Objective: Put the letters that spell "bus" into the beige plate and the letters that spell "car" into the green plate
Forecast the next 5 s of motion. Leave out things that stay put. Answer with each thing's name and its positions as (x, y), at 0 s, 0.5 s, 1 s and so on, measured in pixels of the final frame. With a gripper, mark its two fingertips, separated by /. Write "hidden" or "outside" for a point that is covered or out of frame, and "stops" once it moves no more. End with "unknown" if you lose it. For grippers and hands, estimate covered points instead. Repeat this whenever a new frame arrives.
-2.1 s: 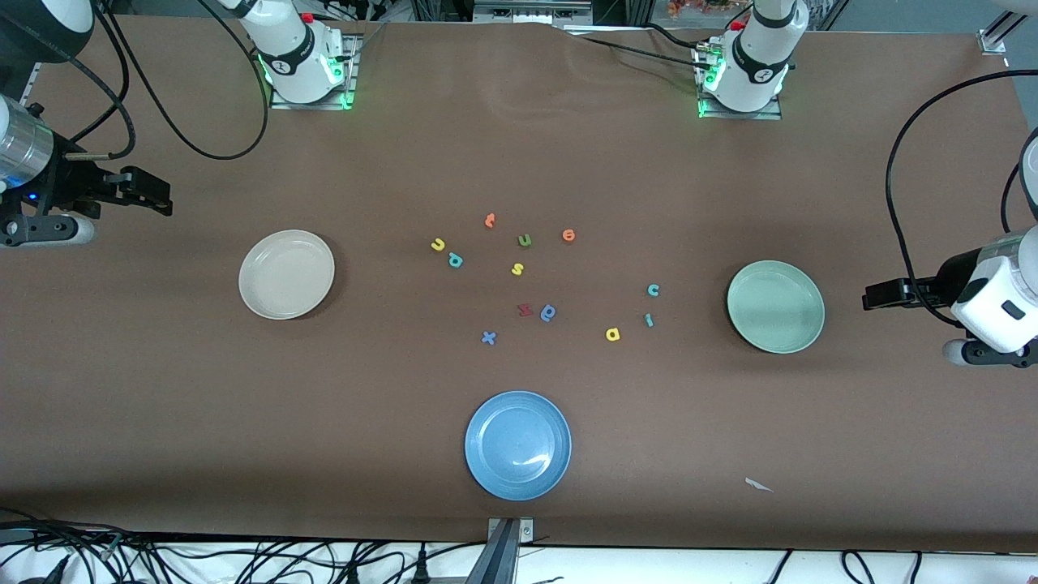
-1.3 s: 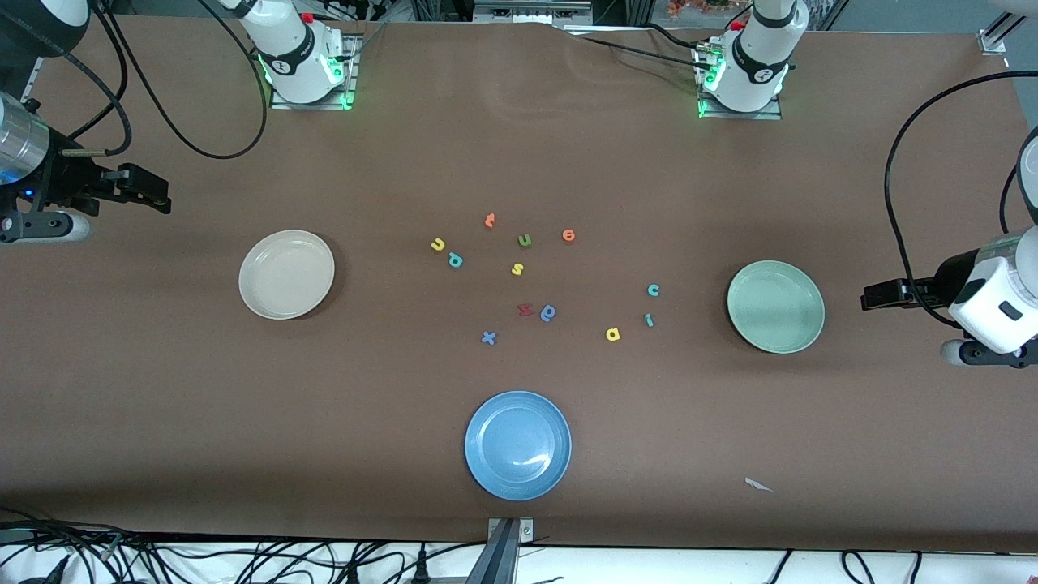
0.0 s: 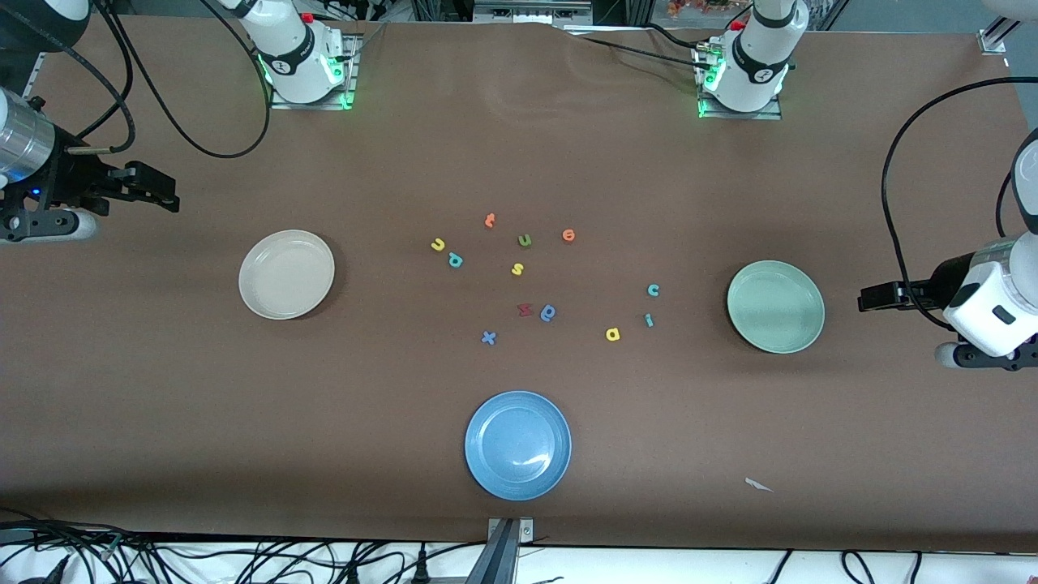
robot's left gripper: (862, 304)/(921, 303) (863, 304)/(923, 303) (863, 304)/(923, 303) (863, 304)/(923, 303) (862, 304)/(922, 303) (862, 304)/(921, 303) (861, 304)/(921, 303) (861, 304)/(921, 303) (861, 304)/(921, 303) (856, 303)/(916, 303) (771, 315)/(826, 311)

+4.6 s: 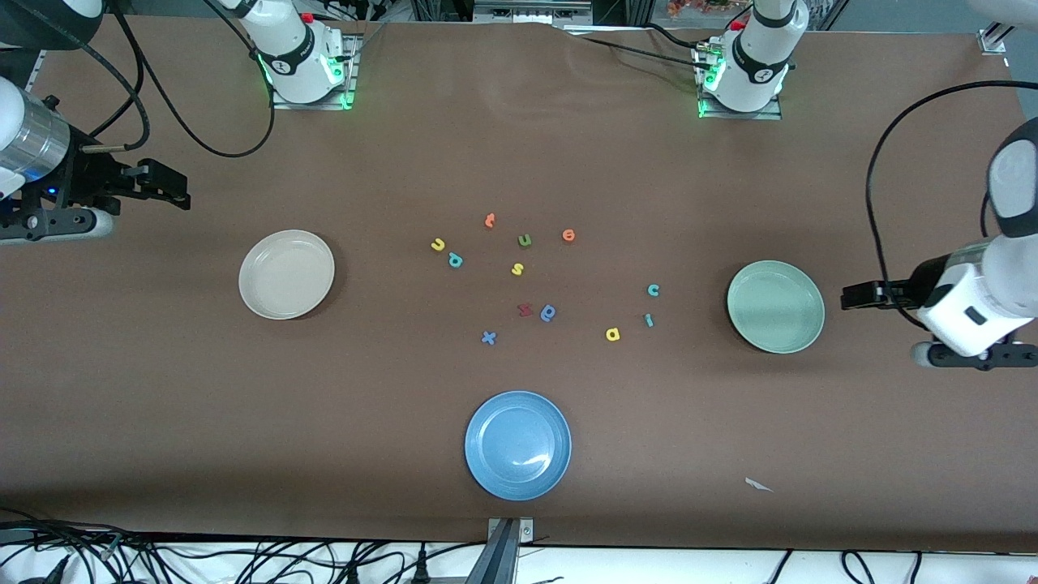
robot's left gripper: (845, 302)/(905, 302) (740, 315)/(792, 310) (670, 310)/(714, 304) (648, 303)/(687, 298) (637, 299)/(672, 294) (627, 292)/(661, 289) (634, 292)/(654, 290) (637, 292)/(648, 291) (663, 301)/(674, 300) (769, 310)/(780, 310) (757, 314)/(771, 313)
robot's right gripper: (122, 209)/(186, 204) (125, 212)/(188, 207) (122, 211)/(186, 209) (130, 205)/(193, 202) (212, 215)/(273, 206) (334, 240)/(390, 236) (378, 247)/(431, 247) (409, 252)/(456, 251) (407, 245)/(450, 243) stops

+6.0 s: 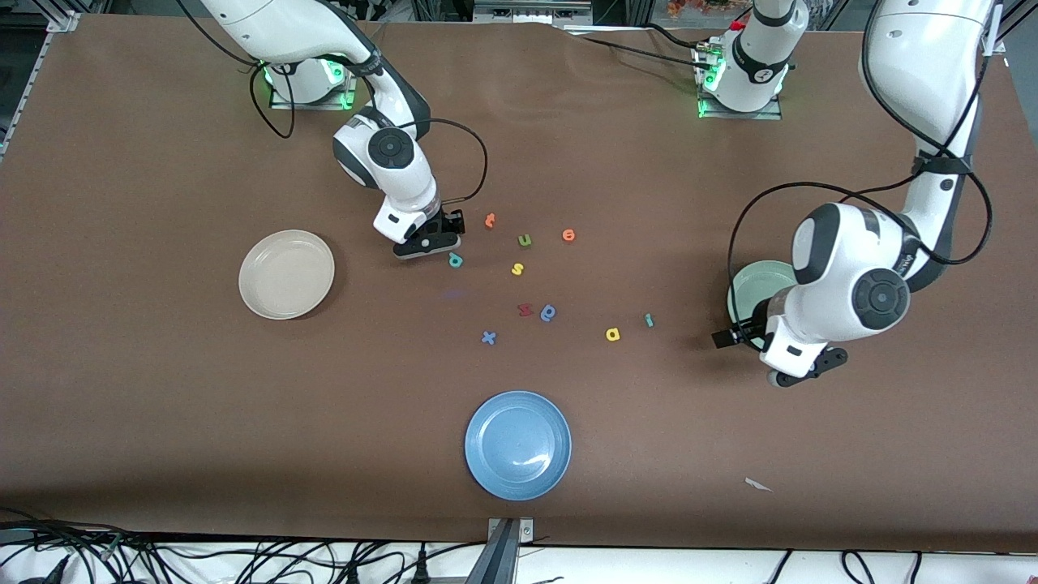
robot's left gripper: (715, 337)/(757, 321) (670, 334)/(708, 310) (633, 331)/(666, 309) (636, 330)/(666, 314) (634, 328)/(660, 314) (641, 325)/(651, 319) (647, 329)/(651, 327) (719, 324)/(723, 322) (773, 306)/(778, 306) (768, 305)/(784, 303) (736, 321)/(778, 308)
robot's right gripper: (423, 248)/(452, 243) (433, 248)/(447, 245) (421, 256)/(434, 253) (334, 263)/(348, 258) (243, 262)/(258, 255) (235, 270)/(264, 256) (265, 269)/(308, 254) (382, 248)/(426, 241) (429, 253)/(470, 251) (436, 257)/(476, 255) (441, 259)/(472, 256)

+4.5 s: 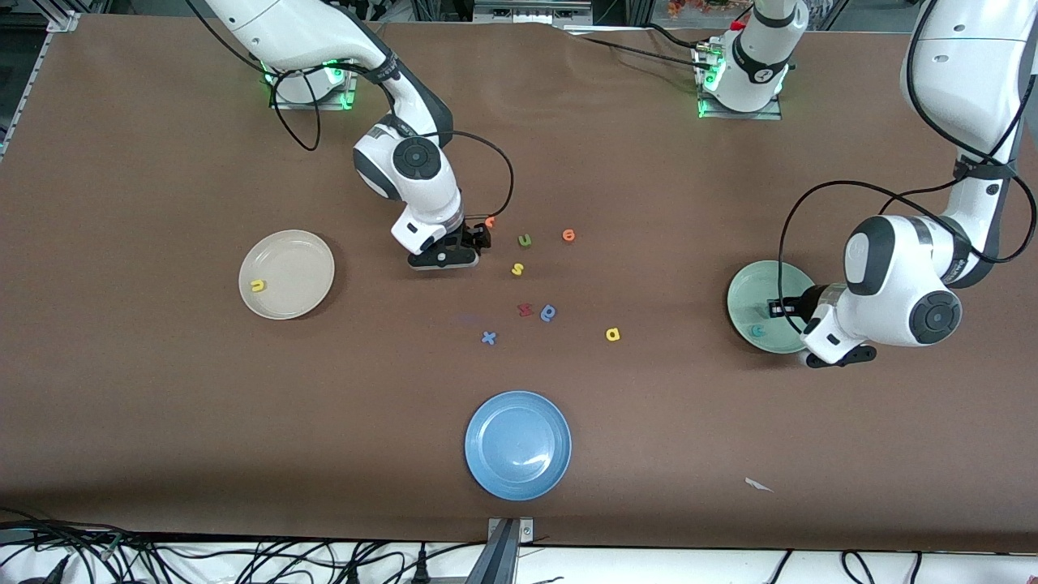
yellow letter a: (613, 334) (613, 334) (613, 334) (613, 334) hidden hidden hidden hidden hidden hidden (772, 298)
robot's left gripper: (769, 304)/(783, 303) (740, 319)/(781, 308) (677, 342)/(716, 322) (606, 339)/(643, 319) (602, 345)/(638, 326) (596, 342)/(630, 323) (601, 342)/(622, 330) (608, 342)/(618, 336) (656, 358)/(667, 351) (741, 324)/(754, 320) (767, 304)/(779, 302)
robot's right gripper: (436, 257)/(477, 254) (441, 259)/(472, 256) (453, 260)/(462, 259) (436, 264)/(440, 264) (341, 277)/(345, 276) (284, 255)/(289, 254) (275, 254)/(306, 245) (322, 250)/(366, 240) (427, 239)/(470, 235) (473, 248)/(514, 249) (491, 257)/(531, 260)

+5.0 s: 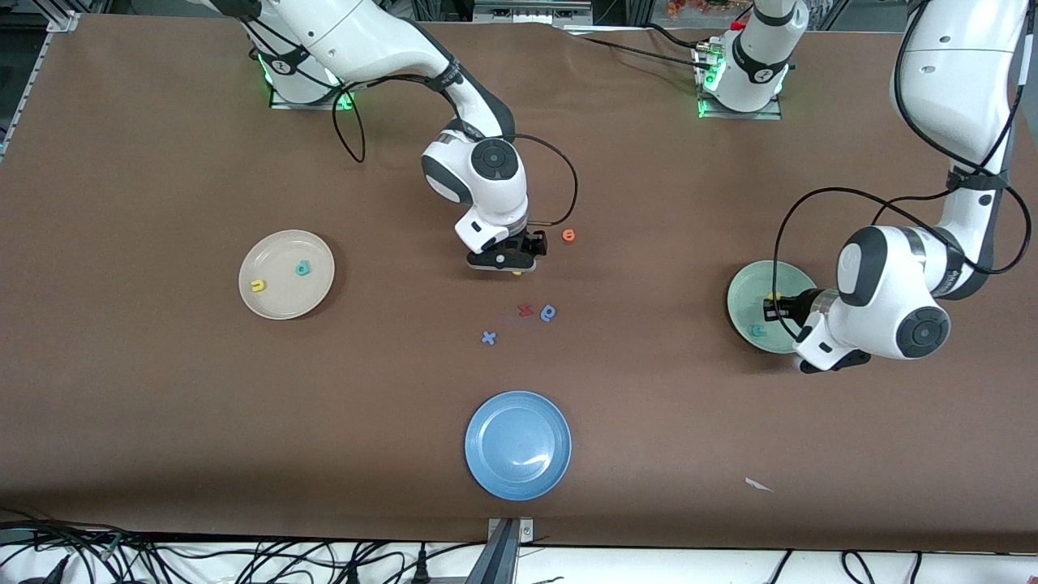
yellow letter a: (772, 298) (754, 307) (743, 311) stops
robot's left gripper: (766, 304)/(778, 302) (759, 307)/(787, 302) (794, 315)/(843, 308) (840, 297)/(896, 290) (860, 278)/(922, 275) (860, 277)/(921, 279) (855, 287)/(913, 290) (864, 291)/(924, 291) stops
robot's right gripper: (491, 258)/(530, 260) (492, 260)/(526, 263) (498, 259)/(526, 262) (506, 262)/(520, 263) (506, 264)/(528, 266) (501, 272)/(523, 274) (509, 273)/(521, 273) (505, 275)/(515, 276) (437, 288)/(448, 288) (332, 267)/(343, 264) (281, 244)/(292, 240)

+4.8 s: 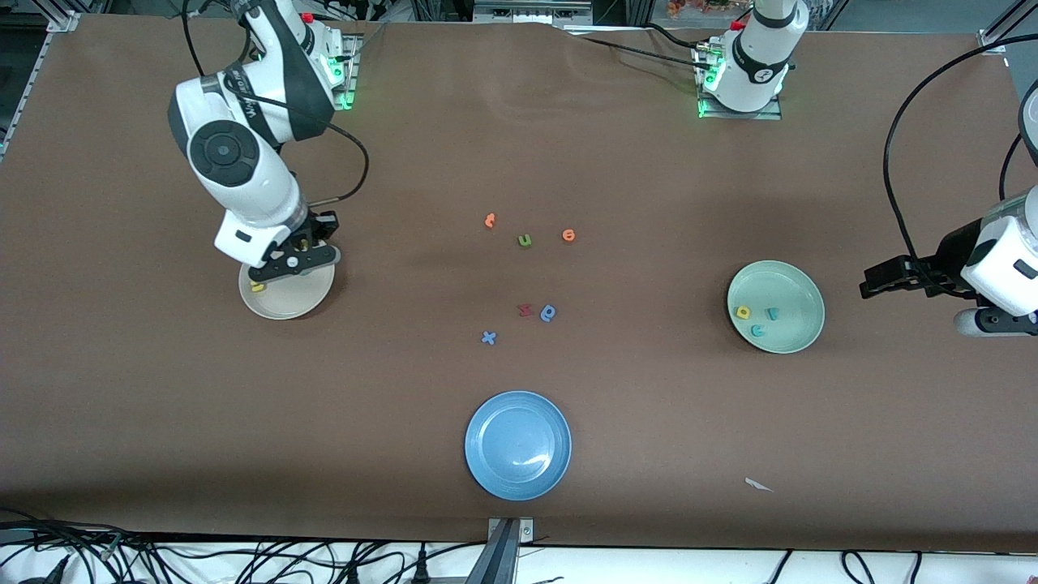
robot's right gripper: (302, 249)/(313, 246) (270, 252)/(281, 248) (253, 265)/(267, 260) (225, 268)/(270, 255) (198, 260)/(252, 248) (194, 259)/(252, 244) (180, 262)/(238, 249) (124, 239)/(192, 228) (104, 229)/(175, 219) stops

